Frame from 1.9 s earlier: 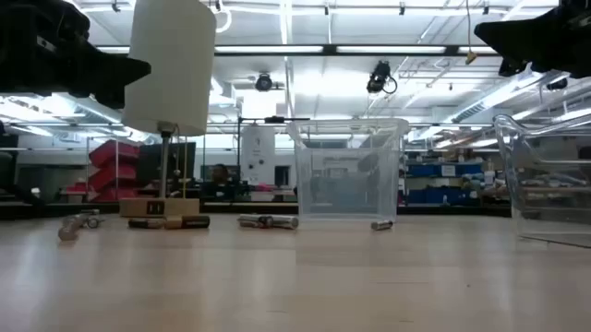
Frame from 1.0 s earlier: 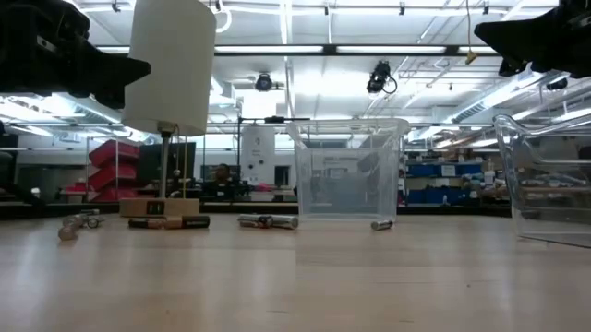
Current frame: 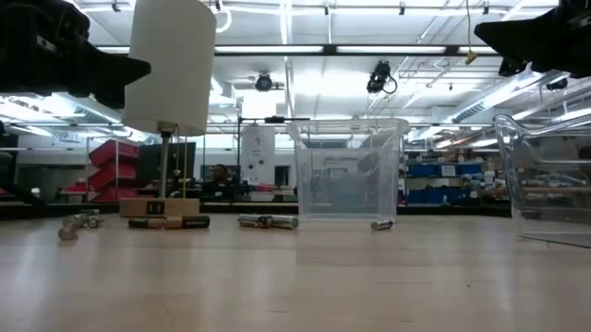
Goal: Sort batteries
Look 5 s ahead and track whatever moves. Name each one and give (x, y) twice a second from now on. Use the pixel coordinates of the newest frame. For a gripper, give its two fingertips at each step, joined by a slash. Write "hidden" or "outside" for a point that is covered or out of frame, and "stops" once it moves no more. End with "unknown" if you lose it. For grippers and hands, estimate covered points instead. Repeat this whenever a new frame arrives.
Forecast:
robot's left gripper: (149, 68)/(149, 68) (141, 10)/(141, 10) outside outside outside outside (175, 7)/(175, 6) (179, 2)/(179, 2) outside outside outside
robot's right gripper: (476, 30)/(476, 30) (476, 30)/(476, 30) (477, 28)/(476, 28) (478, 24)/(478, 24) (486, 0)/(486, 1) outside outside outside outside outside outside

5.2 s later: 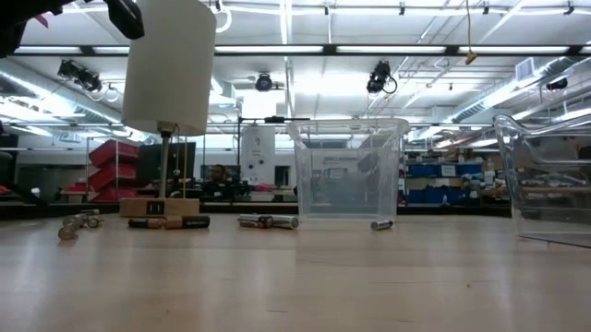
robot's left gripper: outside outside outside outside outside outside (161, 22)/(160, 22) (168, 113)/(167, 112) (168, 176)/(167, 175) (201, 184)/(201, 184) (189, 209)/(187, 210)
robot's right gripper: outside (213, 16)/(213, 16) (196, 110)/(196, 110) (188, 178)/(190, 176) (190, 192)/(196, 186) (192, 193)/(198, 187) (226, 108)/(228, 105) (324, 54)/(323, 53) outside outside outside

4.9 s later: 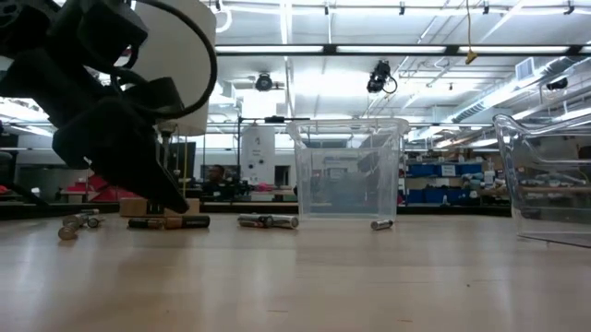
large black and copper battery: (187, 222) (187, 222) (188, 222) (189, 222) (199, 204) (230, 166) (289, 72) (319, 24) (321, 51) (325, 58) (323, 84)
robot's left gripper: (187, 211)/(184, 211) (185, 226)/(182, 230) (183, 231)/(182, 233) (185, 227)/(184, 227) (193, 211)/(192, 211) (225, 172)/(225, 171) (285, 79)/(285, 77) (315, 30)/(316, 30) (319, 55)/(319, 54) (321, 65)/(323, 64) (323, 91)/(325, 90)

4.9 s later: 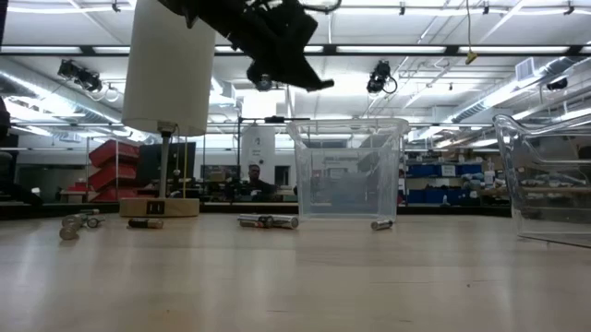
large black and copper battery: (320, 86) (334, 78) (337, 70) (332, 89) (327, 107) (322, 121) (317, 128) (316, 129) (316, 129) (317, 129) (335, 166)
robot's left gripper: (318, 88)/(320, 88) (330, 83)/(330, 83) (335, 69)/(337, 69) (357, 50)/(359, 50) (329, 94)/(331, 94) (317, 122)/(320, 121) (312, 128)/(315, 127) stops
robot's right gripper: outside outside (496, 2)/(490, 10) (497, 5)/(490, 13) (497, 4)/(490, 12) outside/(492, 4) outside outside stops

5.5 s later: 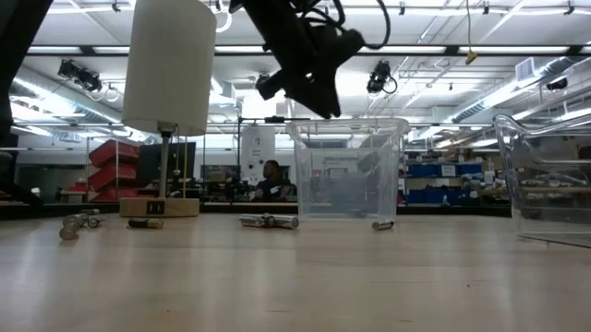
large black and copper battery: (358, 213) (369, 213) (380, 213) stops
robot's left gripper: (331, 117)/(339, 114) (348, 77)/(355, 73) (323, 18)/(328, 15) outside outside outside outside outside (167, 148)/(163, 149) (149, 205)/(145, 207) (144, 215)/(137, 217)

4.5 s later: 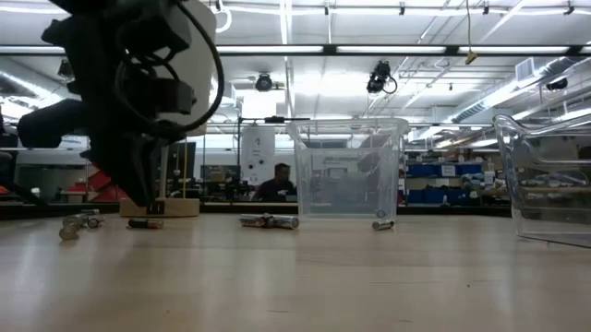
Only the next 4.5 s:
small black and copper battery: (146, 223) (146, 223) (146, 223) (146, 223) (146, 223) (147, 223) (159, 214) (176, 198) (228, 139) (287, 70)
robot's left gripper: (149, 205)/(145, 207) (144, 215)/(137, 217) (149, 214)/(134, 218) (147, 223)/(132, 227) (144, 224)/(135, 227) (142, 224)/(139, 225) (150, 220)/(148, 220) (167, 202)/(165, 202) (216, 152)/(214, 152) (287, 72)/(287, 72)

